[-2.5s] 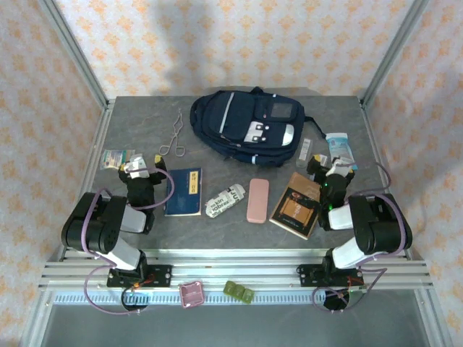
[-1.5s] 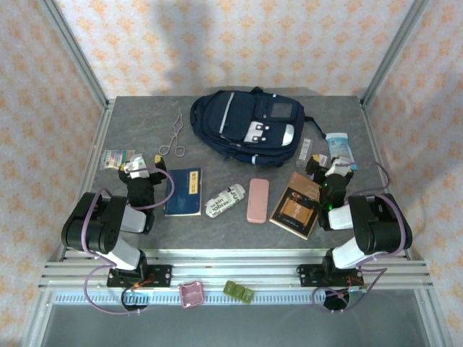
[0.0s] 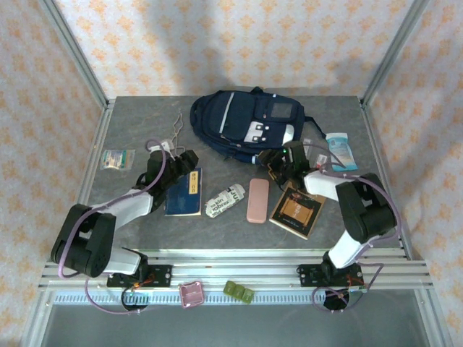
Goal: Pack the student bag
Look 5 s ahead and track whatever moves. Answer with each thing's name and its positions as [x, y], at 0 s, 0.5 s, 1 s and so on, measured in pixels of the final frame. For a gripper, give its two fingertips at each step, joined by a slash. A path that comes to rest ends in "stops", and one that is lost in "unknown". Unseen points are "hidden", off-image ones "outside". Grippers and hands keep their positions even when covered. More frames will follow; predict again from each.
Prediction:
left gripper: [192, 153]/[198, 162] [212, 137]/[215, 145] [217, 137]/[218, 141] [220, 137]/[221, 140] [227, 137]/[228, 140] [234, 130]/[236, 134] [241, 150]/[243, 156] [238, 162]/[246, 167] [241, 155]/[250, 156] [245, 148]/[249, 148] [246, 150]/[249, 151]
right gripper: [258, 158]/[270, 173] [262, 154]/[268, 164] [264, 151]/[268, 157] [268, 148]/[272, 156] [266, 151]/[270, 158] [261, 142]/[264, 147] [260, 134]/[261, 137] [259, 133]/[260, 136] stops

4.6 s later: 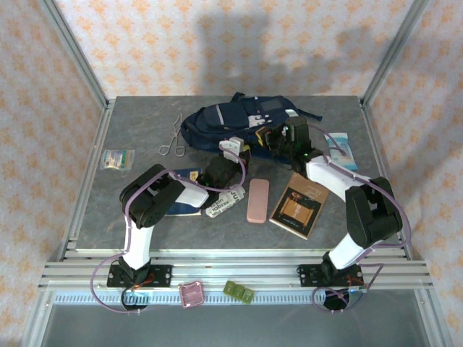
navy blue backpack: [244, 127] [244, 127] [244, 128] [243, 129] [247, 130] [251, 131] [255, 132] [257, 134] [256, 134] [253, 134] [250, 130]
left gripper: [245, 147]/[249, 147] [246, 151]/[249, 153] [241, 151]/[243, 153] [235, 152]/[238, 153] [226, 154]/[228, 155] [234, 161]/[236, 163] [242, 169]/[244, 171] [240, 172]/[242, 174] [232, 171]/[234, 173] [213, 167]/[214, 169] [221, 163]/[222, 165]
right gripper: [256, 131]/[258, 134] [256, 132]/[258, 134] [258, 134]/[259, 137] [259, 136]/[261, 139] [265, 138]/[266, 141] [263, 146]/[268, 155] [262, 154]/[270, 168] [259, 159]/[266, 171] [256, 163]/[259, 168] [258, 155]/[260, 159] [261, 139]/[264, 145]

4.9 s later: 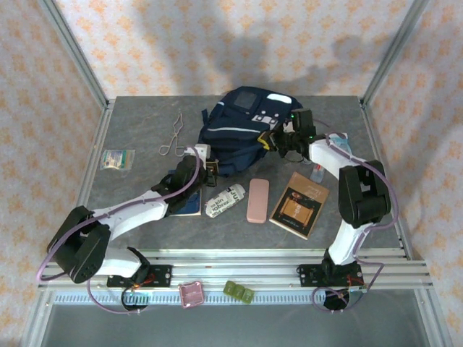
left gripper: [216, 161]/[218, 163] [239, 171]/[240, 173] [244, 171]/[245, 173] [241, 170]/[243, 172] [237, 169]/[238, 171] [232, 167]/[233, 169] [240, 168]/[242, 170] [247, 169]/[248, 172] [247, 170]/[248, 172] [236, 170]/[238, 172] [220, 162]/[221, 165]
right gripper: [258, 138]/[260, 142] [276, 145]/[282, 158] [265, 156]/[274, 171] [259, 162]/[262, 167] [268, 154]/[270, 158] [276, 146]/[278, 149] [278, 141]/[287, 155] [267, 149]/[277, 164] [250, 159]/[257, 172] [254, 164]/[257, 169] [255, 161]/[257, 165]

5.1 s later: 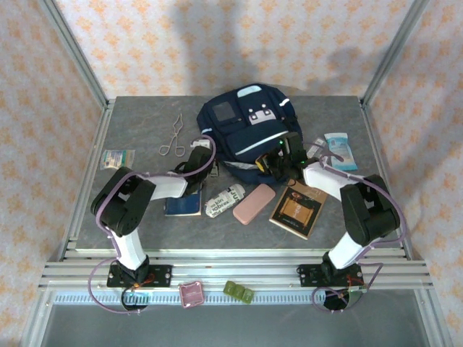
blue book with yellow label: [184, 192] [184, 192] [184, 192] [184, 192] [184, 192] [184, 192] [188, 189] [191, 184] [191, 173] [195, 151] [215, 147]
left gripper: [216, 160]/[218, 163] [208, 148]/[210, 150] [198, 142]/[203, 148] [189, 156]/[194, 165] [174, 176]/[180, 187] [177, 183]/[182, 193] [178, 181]/[183, 191] [180, 182]/[183, 189] [182, 177]/[184, 181] [186, 158]/[187, 161] [204, 153]/[204, 156]
right gripper: [255, 160]/[258, 164] [250, 151]/[253, 155] [242, 142]/[244, 146] [239, 150]/[248, 162] [205, 161]/[205, 172] [197, 171]/[197, 181] [200, 170]/[201, 180] [202, 167]/[203, 177] [211, 157]/[211, 167] [229, 138]/[229, 147] [225, 149]/[226, 153]

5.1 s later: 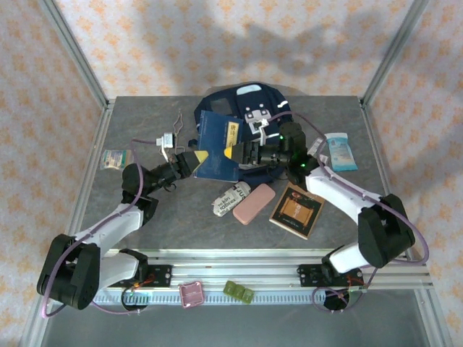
blue book with yellow label: [218, 147] [252, 140] [296, 136] [305, 142] [304, 148] [305, 149] [304, 154] [286, 151] [264, 132] hidden hidden
left gripper: [208, 153]/[208, 155] [214, 147]/[215, 153] [247, 144]/[246, 153] [261, 150]/[258, 159] [264, 156]/[261, 162] [262, 157]/[260, 161] [261, 145]/[259, 148] [259, 124]/[258, 127] [259, 119]/[258, 122] [259, 121]/[257, 124] [257, 128]/[256, 130]
right gripper: [224, 151]/[225, 154] [255, 144]/[256, 147] [294, 144]/[295, 146] [302, 150]/[303, 153] [301, 154]/[302, 157] [301, 155]/[302, 158] [299, 159]/[301, 162] [283, 154]/[285, 157] [259, 132]/[260, 135] [249, 123]/[251, 127] [263, 135]/[265, 141]

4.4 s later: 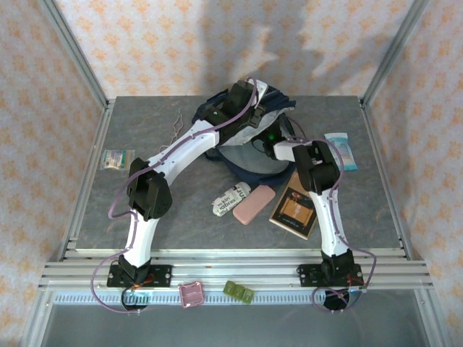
brown and black book: [299, 206] [299, 206] [299, 206] [297, 206] [296, 205] [295, 205] [295, 205] [295, 205] [295, 205] [294, 203] [291, 199]
left gripper: [259, 119]/[258, 122] [258, 126]/[256, 129] [256, 133]/[255, 136] [269, 156]/[266, 161] [281, 179]/[277, 185] [292, 198]/[287, 205] [292, 198]/[287, 205] [295, 190]/[290, 198] [299, 180]/[292, 190] [297, 180]/[290, 190] [294, 179]/[286, 189]
right gripper: [246, 121]/[248, 124] [260, 133]/[263, 138] [275, 145]/[277, 153] [285, 165]/[288, 172] [295, 185]/[299, 191] [302, 200]/[308, 207] [302, 199]/[307, 206] [302, 199]/[307, 206] [303, 199]/[308, 206] [303, 198]/[307, 204] [301, 194]/[304, 197]

